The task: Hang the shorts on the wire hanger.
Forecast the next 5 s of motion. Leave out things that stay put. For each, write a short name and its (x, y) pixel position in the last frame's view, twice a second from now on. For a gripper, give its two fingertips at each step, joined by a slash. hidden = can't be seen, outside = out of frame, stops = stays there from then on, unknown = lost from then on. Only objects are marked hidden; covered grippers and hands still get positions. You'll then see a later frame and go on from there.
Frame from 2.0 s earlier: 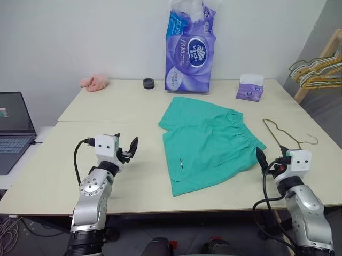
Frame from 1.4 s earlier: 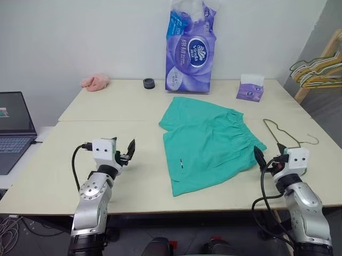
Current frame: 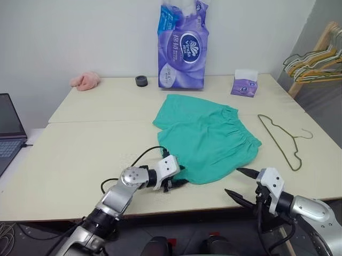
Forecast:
green shorts: (203, 138) (199, 138) (194, 139) (191, 144) (190, 157) (182, 114) (167, 35) (177, 129) (181, 160) (185, 171) (185, 176)
olive green wire hanger: (285, 140) (283, 139) (282, 138) (282, 138) (282, 138) (281, 137) (280, 133) (269, 130) (278, 136) stops
left gripper: (185, 167)/(189, 181) (176, 167)/(179, 174) (164, 170)/(167, 175) (158, 178)/(160, 182) (152, 189)/(154, 194) (150, 199)/(152, 204) outside (135, 169)/(136, 172) (136, 205)/(138, 209) (143, 212)/(145, 219) (147, 211)/(143, 232)
right gripper: (224, 189)/(236, 169) (229, 178)/(237, 164) (231, 167)/(234, 160) (231, 164)/(230, 162) (239, 182)/(239, 180) (245, 177)/(245, 174) outside (220, 140)/(220, 137) (233, 177)/(233, 174) (238, 191)/(236, 188) (251, 203)/(244, 184)

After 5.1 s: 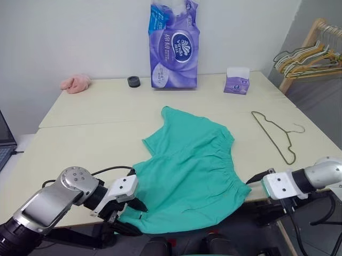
olive green wire hanger: (278, 136) (280, 137) (277, 134) (273, 132) (274, 131) (265, 130) (210, 133) (195, 133) (193, 133) (192, 139) (193, 141)
left gripper: (148, 211)/(143, 234) (155, 164)/(157, 192) (181, 143)/(188, 167) (197, 137)/(205, 162) (199, 137)/(206, 162) (185, 127)/(195, 148) (157, 115)/(168, 127) (157, 148)/(164, 160) (161, 160)/(163, 167) (161, 170)/(162, 173) (150, 170)/(151, 174)
right gripper: (253, 205)/(245, 183) (258, 161)/(265, 141) (269, 151)/(277, 141) (280, 150)/(285, 146) (280, 151)/(282, 148) (274, 152)/(275, 148) (242, 138)/(242, 136) (229, 130)/(228, 127) (226, 129)/(226, 127) (225, 133)/(224, 131) (226, 136)/(225, 133)

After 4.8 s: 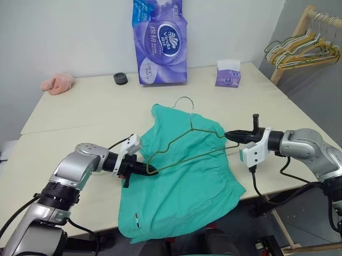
olive green wire hanger: (192, 141) (194, 141) (194, 141) (193, 141) (192, 143) (195, 145) (200, 148) (206, 151) (218, 150) (233, 148) (255, 149)
left gripper: (158, 171)/(159, 173) (139, 169)/(140, 174) (153, 161)/(157, 173) (165, 162)/(167, 169) (170, 165)/(172, 169) (171, 165)/(173, 168) (174, 162)/(175, 165) (176, 159)/(176, 163) (170, 149)/(173, 154) (163, 136)/(168, 143) (160, 133)/(166, 143)
right gripper: (225, 136)/(224, 133) (227, 135)/(226, 133) (228, 136)/(227, 134) (226, 136)/(225, 133) (225, 139)/(224, 132) (225, 150)/(224, 136) (228, 160)/(229, 146) (230, 170)/(234, 156) (237, 174)/(240, 164) (248, 176)/(250, 170) (266, 183)/(267, 180)

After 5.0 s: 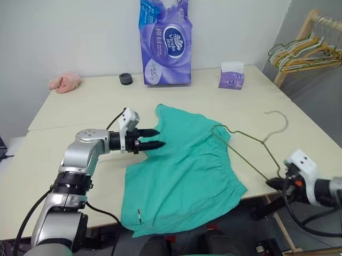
green shorts: (181, 174) (181, 174) (181, 174) (181, 173) (182, 173) (179, 175) (175, 177) (173, 179) stops
olive green wire hanger: (255, 149) (256, 153) (258, 157) (250, 155) (236, 144) (219, 145) (201, 150) (192, 151) (188, 150) (190, 144) (192, 136)
left gripper: (160, 133)/(166, 143) (165, 133)/(170, 146) (170, 133)/(175, 148) (166, 127)/(171, 141) (164, 124)/(169, 138) (167, 125)/(169, 143) (171, 127)/(169, 150) (171, 138)/(166, 161) (169, 150)/(167, 160) (171, 153)/(171, 158) (171, 149)/(171, 154)
right gripper: (266, 183)/(267, 180) (266, 188)/(267, 186) (266, 194)/(267, 191) (262, 190)/(264, 188) (247, 174)/(248, 171) (236, 168)/(237, 166) (227, 166)/(228, 164) (222, 164)/(223, 161) (220, 162)/(221, 159) (223, 162)/(222, 156) (248, 165)/(258, 151)

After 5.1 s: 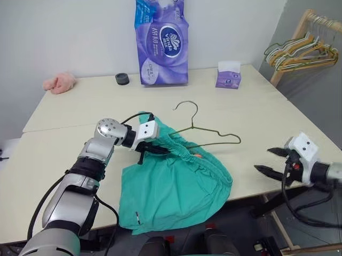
green shorts: (170, 179) (171, 178) (172, 179) (179, 177) (181, 179) (189, 175) (192, 173) (199, 174) stops
olive green wire hanger: (192, 134) (192, 128) (194, 124) (192, 129) (185, 150) (193, 150) (198, 149) (203, 150) stops
left gripper: (171, 148)/(170, 153) (172, 144)/(172, 148) (173, 141)/(173, 145) (167, 147)/(166, 151) (159, 161)/(157, 165) (166, 157)/(165, 161) (172, 154)/(171, 158) (177, 155)/(176, 159) (177, 156)/(176, 161) (178, 158)/(177, 163) (179, 150)/(179, 158)
right gripper: (254, 166)/(267, 150) (220, 189)/(233, 177) (217, 187)/(221, 185) (232, 173)/(234, 171) (236, 174)/(237, 172) (235, 161)/(236, 158) (228, 153)/(230, 148) (236, 170)/(240, 147) (234, 172)/(240, 153) (224, 170)/(228, 160) (225, 166)/(227, 162)

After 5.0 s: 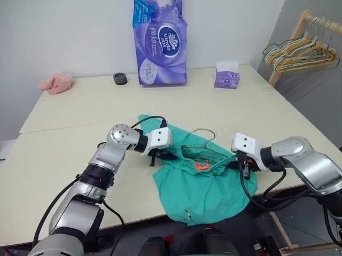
green shorts: (200, 175) (201, 176) (206, 178) (208, 179) (208, 179) (209, 179) (241, 167) (294, 148) (322, 147) (337, 155) (332, 160)
olive green wire hanger: (204, 153) (207, 152) (214, 154) (216, 154) (217, 151) (217, 148) hidden hidden hidden hidden hidden
left gripper: (179, 150)/(179, 158) (173, 137)/(173, 158) (166, 142)/(166, 155) (163, 138)/(162, 143) (166, 132)/(165, 142) (169, 126)/(168, 142) (191, 121)/(193, 137) (232, 126)/(236, 143) (262, 119)/(265, 139) (288, 107)/(290, 131) (316, 98)/(315, 126)
right gripper: (225, 166)/(227, 162) (231, 168)/(232, 164) (237, 171)/(238, 167) (239, 172)/(240, 169) (239, 171)/(240, 168) (238, 170)/(240, 168) outside outside outside outside outside

